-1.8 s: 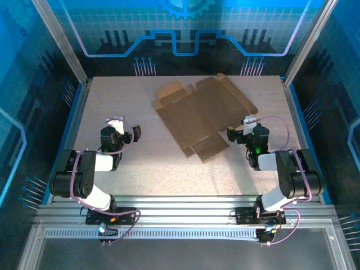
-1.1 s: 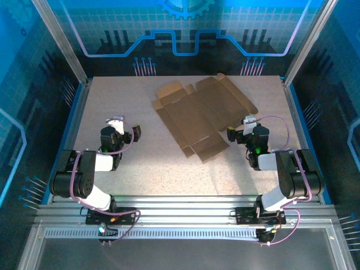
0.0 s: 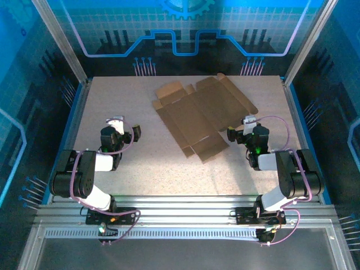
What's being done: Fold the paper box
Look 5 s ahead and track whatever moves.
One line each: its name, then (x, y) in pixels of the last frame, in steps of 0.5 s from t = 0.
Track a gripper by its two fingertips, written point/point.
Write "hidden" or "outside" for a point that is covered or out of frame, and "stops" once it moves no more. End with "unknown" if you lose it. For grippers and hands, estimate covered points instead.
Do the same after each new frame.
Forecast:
brown cardboard box blank: (204, 114) (204, 114) (204, 114) (204, 114) (204, 114) (204, 114) (205, 117) (208, 122) (210, 126) stops
robot's left gripper: (118, 125)/(136, 125) (118, 126)/(137, 126) (120, 121)/(139, 122) (128, 126)/(146, 123) (133, 140)/(149, 134) (133, 145)/(148, 138) (140, 145)/(154, 138) (156, 137)/(171, 133) (171, 127)/(187, 126) (181, 147)/(198, 144) (190, 150)/(206, 142)
robot's right gripper: (231, 127)/(249, 124) (232, 126)/(250, 123) (231, 119)/(251, 116) (226, 126)/(244, 128) (195, 139)/(213, 139) (178, 140)/(195, 141) (188, 153)/(206, 155) (220, 158)/(238, 165) (216, 155)/(234, 159) (221, 140)/(238, 145) (224, 113)/(238, 120)

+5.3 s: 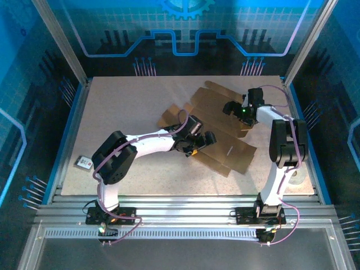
brown cardboard box blank: (210, 126) (211, 126) (201, 129) (196, 129) (195, 129) (195, 128) (193, 127) (184, 132) stops
robot's left gripper: (197, 151)/(213, 143) (196, 153)/(211, 144) (168, 143)/(182, 131) (160, 135)/(175, 123) (174, 157)/(189, 148) (180, 164)/(195, 154) (168, 155)/(182, 143) (158, 133)/(171, 122) (152, 133)/(166, 122) (147, 161)/(161, 149) (149, 161)/(163, 149)
robot's right gripper: (225, 111)/(239, 119) (226, 115)/(240, 123) (212, 127)/(227, 134) (205, 126)/(220, 130) (224, 110)/(239, 115) (219, 123)/(234, 129) (214, 138)/(230, 143) (190, 160)/(207, 162) (178, 158)/(196, 157) (200, 132)/(217, 133) (209, 141)/(225, 142)

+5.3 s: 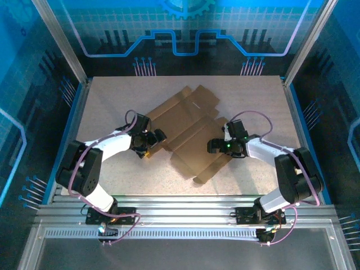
brown cardboard box blank: (183, 134) (187, 134) (186, 137) (186, 137) (186, 137) (186, 138) (186, 142) (187, 143) stops
robot's left gripper: (149, 152)/(163, 140) (150, 128)/(165, 119) (144, 124)/(160, 116) (154, 128)/(162, 124) (158, 133)/(166, 131) (163, 135)/(172, 132) (163, 143)/(172, 140) (154, 129)/(165, 125) (151, 110)/(164, 105) stops
robot's right gripper: (210, 149)/(227, 150) (181, 169)/(199, 167) (180, 161)/(197, 160) (184, 151)/(200, 151) (182, 153)/(198, 152) (183, 155)/(199, 153) (185, 159)/(201, 157) (187, 164)/(203, 161) stops

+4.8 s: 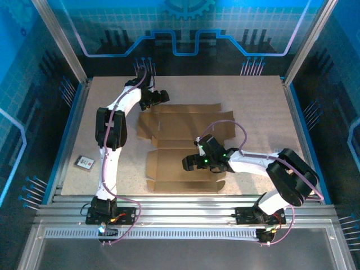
robot's left gripper: (151, 107)/(166, 101) (151, 108)/(166, 102) (153, 108)/(167, 103) (158, 99)/(170, 94) (165, 102)/(177, 96) (152, 104)/(167, 98) (148, 105)/(163, 99) (151, 105)/(166, 99) (155, 102)/(169, 96) (162, 100)/(176, 94) (166, 105)/(180, 99)

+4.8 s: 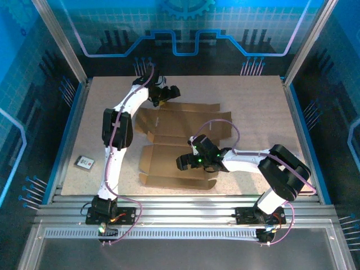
brown cardboard box blank: (181, 143) (181, 143) (180, 145) (180, 145) (181, 145) (182, 146) (183, 146) (187, 144) (191, 141) stops
robot's left gripper: (164, 102)/(178, 97) (166, 107)/(179, 101) (159, 105)/(174, 100) (133, 106)/(146, 101) (134, 116)/(144, 112) (140, 115)/(145, 113) (145, 114)/(146, 114) (151, 112)/(151, 111) (154, 113)/(155, 113) (150, 118)/(150, 118) (154, 121)/(155, 121)
robot's right gripper: (180, 163)/(196, 159) (179, 164)/(196, 159) (179, 165)/(196, 161) (180, 166)/(196, 161) (180, 167)/(196, 161) (180, 167)/(196, 161) (181, 167)/(195, 162) (182, 177)/(184, 176) (180, 175)/(180, 175) stops

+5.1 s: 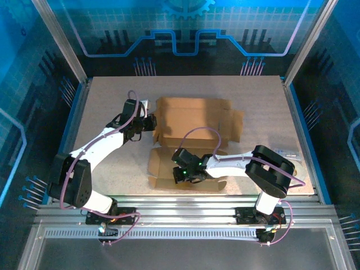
brown cardboard box blank: (192, 142) (192, 144) (193, 147) (193, 151) (194, 154) (194, 157) (195, 158) (195, 161) stops
robot's left gripper: (155, 122)/(155, 122) (157, 132)/(158, 131) (152, 134)/(153, 134) (152, 146)/(154, 146) (154, 145)/(155, 145) (157, 142)/(158, 142) (160, 144)/(161, 144) (161, 145)/(163, 145) stops
robot's right gripper: (177, 176)/(177, 176) (176, 177)/(177, 176) (176, 176)/(176, 176) (175, 176)/(175, 176) (175, 176)/(175, 176) (175, 176)/(175, 176) (175, 176)/(175, 176) (180, 163)/(181, 163) (178, 124)/(184, 121) (174, 117)/(182, 116) (171, 118)/(178, 116)

